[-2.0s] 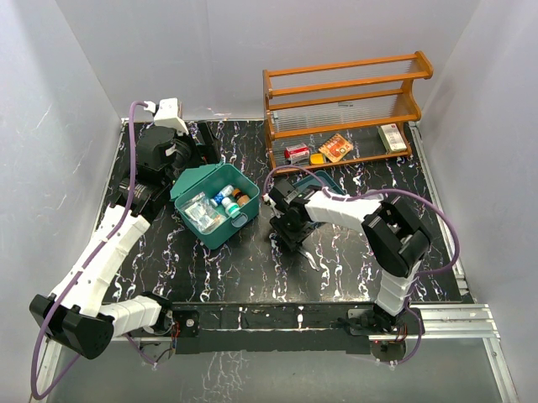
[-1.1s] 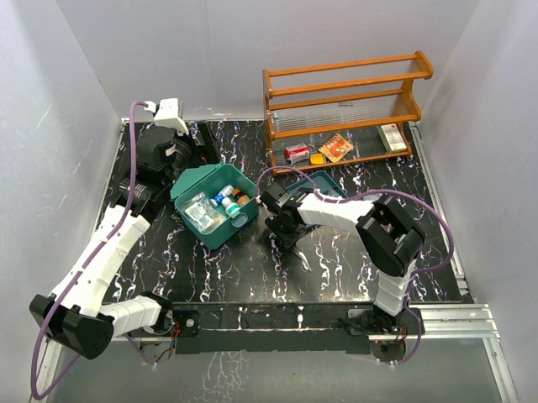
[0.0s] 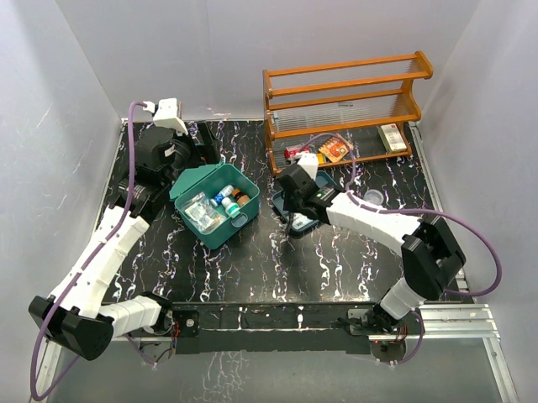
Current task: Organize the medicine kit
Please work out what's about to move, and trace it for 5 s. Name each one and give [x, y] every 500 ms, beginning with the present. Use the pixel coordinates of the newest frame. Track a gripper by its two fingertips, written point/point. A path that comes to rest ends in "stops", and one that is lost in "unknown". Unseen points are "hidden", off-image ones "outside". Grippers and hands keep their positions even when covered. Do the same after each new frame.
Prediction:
black-handled scissors: [290, 220] [301, 192] [301, 196] [301, 198] [300, 199] [300, 199] [300, 199] [300, 200] [299, 199] [308, 203] [317, 210]
blue divided tray: [309, 202] [309, 202] [309, 202] [309, 202] [309, 202] [309, 202] [309, 202] [309, 202] [309, 202] [317, 204] [325, 209]
robot's left gripper: [187, 143]/[219, 140] [186, 143]/[218, 140] [186, 144]/[219, 141] [186, 144]/[219, 142] [186, 144]/[219, 142] [188, 145]/[220, 144] [189, 147]/[221, 146] [189, 148]/[221, 147] [191, 153]/[223, 152] [215, 183]/[240, 186] [228, 222]/[245, 224]
robot's right gripper: [290, 202]/[297, 202] [308, 180]/[313, 184] [307, 185]/[312, 190] [306, 189]/[311, 195] [308, 183]/[316, 190] [313, 194]/[319, 199] [313, 195]/[319, 199] [313, 198]/[316, 200] [312, 198]/[314, 199] [324, 199]/[325, 200] [329, 204]/[331, 206]

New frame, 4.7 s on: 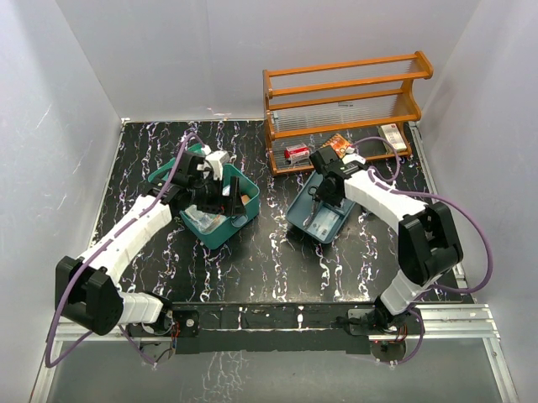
black-handled scissors: [313, 206] [321, 213] [326, 218] [326, 215] [312, 207] [267, 202] [235, 202] [226, 207] [228, 210] stops
blue divided tray: [321, 205] [328, 212] [334, 214] [335, 210] [323, 201] [279, 196] [245, 194] [236, 199] [238, 202] stops
teal medicine box with hinged lid: [207, 198] [207, 204] [212, 214] [215, 218] stops
robot's left gripper: [223, 209]/[245, 212] [235, 226]/[251, 228] [258, 227]/[272, 229] [266, 215]/[282, 218] [239, 175]/[263, 179] [199, 146]/[229, 144] [163, 146]/[195, 138] [156, 154]/[189, 145] [155, 155]/[188, 146] [156, 156]/[190, 147] [172, 177]/[197, 171]
robot's right gripper: [326, 200]/[328, 201] [333, 206]/[335, 207] [339, 208]/[341, 209] [340, 212]/[343, 213] [327, 194]/[329, 194] [271, 184]/[273, 184] [243, 191]/[245, 191] [237, 195]/[239, 195] [239, 198]/[242, 198] stops

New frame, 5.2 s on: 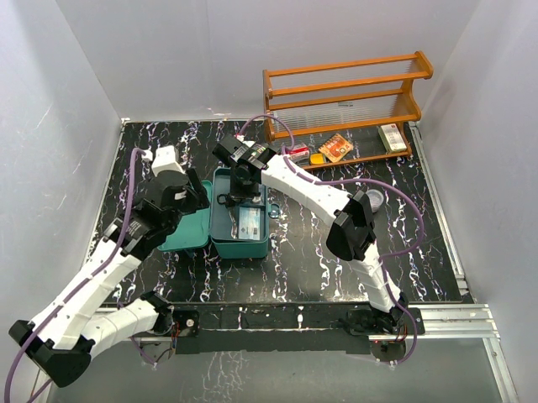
robot's left gripper: [185, 194]/[204, 189] [206, 211]/[216, 210] [212, 212]/[213, 212] [213, 215]/[214, 215] [211, 217]/[214, 216] [210, 215]/[214, 215] [211, 211]/[214, 210] [213, 209]/[214, 208] [214, 211]/[214, 211] [215, 213]/[217, 213] [210, 214]/[216, 212]

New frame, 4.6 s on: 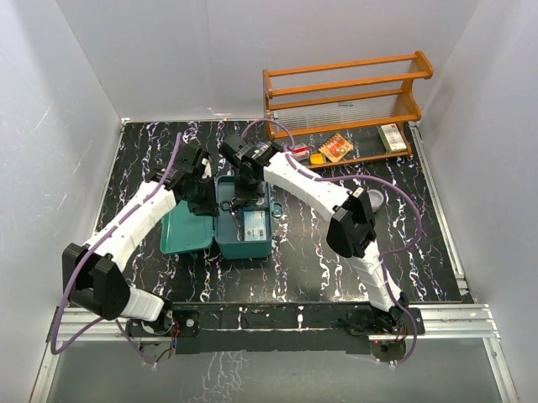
teal medicine box with hinged lid: [220, 218] [220, 218] [220, 218] [220, 218] [220, 218] [220, 218] [220, 218] [223, 213] [224, 210] [232, 208] [241, 207]
robot's left gripper: [214, 214]/[217, 213] [210, 212]/[214, 211] [211, 211]/[214, 211] [161, 196]/[178, 187] [155, 215]/[173, 196] [166, 216]/[181, 197] [172, 212]/[182, 195] [171, 196]/[179, 180] [179, 188]/[185, 173] [191, 183]/[198, 169] [206, 181]/[213, 169]
robot's right gripper: [243, 206]/[246, 206] [242, 205]/[247, 205] [240, 196]/[247, 196] [263, 177]/[272, 179] [281, 170]/[291, 172] [289, 165]/[298, 167] [289, 164]/[298, 167] [290, 169]/[299, 171] stops

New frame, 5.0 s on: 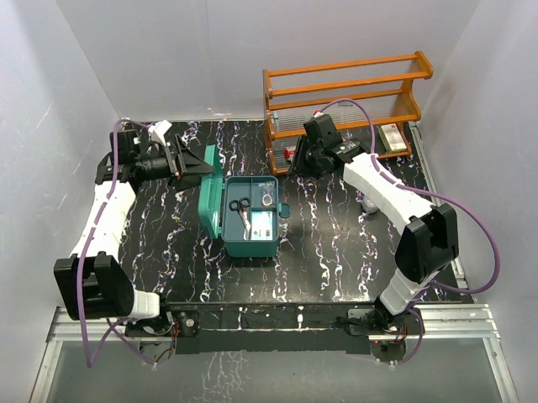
teal medicine box with hinged lid: [242, 207] [247, 208] [251, 215] stops
robot's left gripper: [206, 181]/[214, 169] [218, 175]/[225, 163] [218, 171]/[226, 158] [215, 198]/[233, 184] [217, 207]/[235, 194] stops
robot's right gripper: [290, 171]/[298, 174] [298, 166]/[307, 169] [287, 160]/[301, 164] [272, 182]/[280, 183] [273, 190]/[282, 191] [279, 189]/[299, 196] [272, 191]/[285, 200] [274, 200]/[287, 208] [273, 200]/[284, 206] stops

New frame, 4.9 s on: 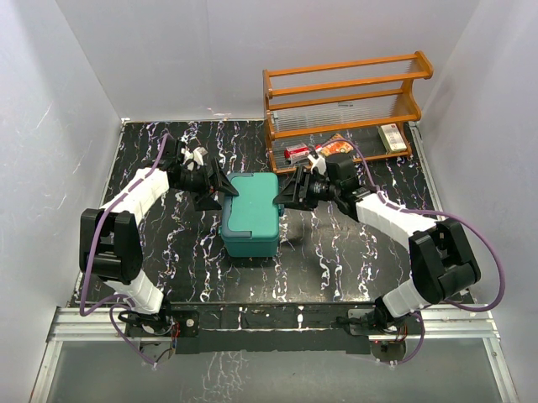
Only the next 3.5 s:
robot's left gripper: [221, 208]/[237, 195] [222, 209]/[238, 196] [222, 208]/[238, 196] [222, 208]/[238, 196] [221, 205]/[237, 193] [196, 186]/[222, 175] [150, 183]/[181, 175] [123, 198]/[159, 194]
robot's right gripper: [273, 200]/[283, 204] [270, 198]/[279, 200] [268, 199]/[280, 201] [264, 199]/[278, 202] [266, 195]/[282, 199] [276, 190]/[295, 194] [316, 173]/[346, 176] [382, 178]/[420, 186]

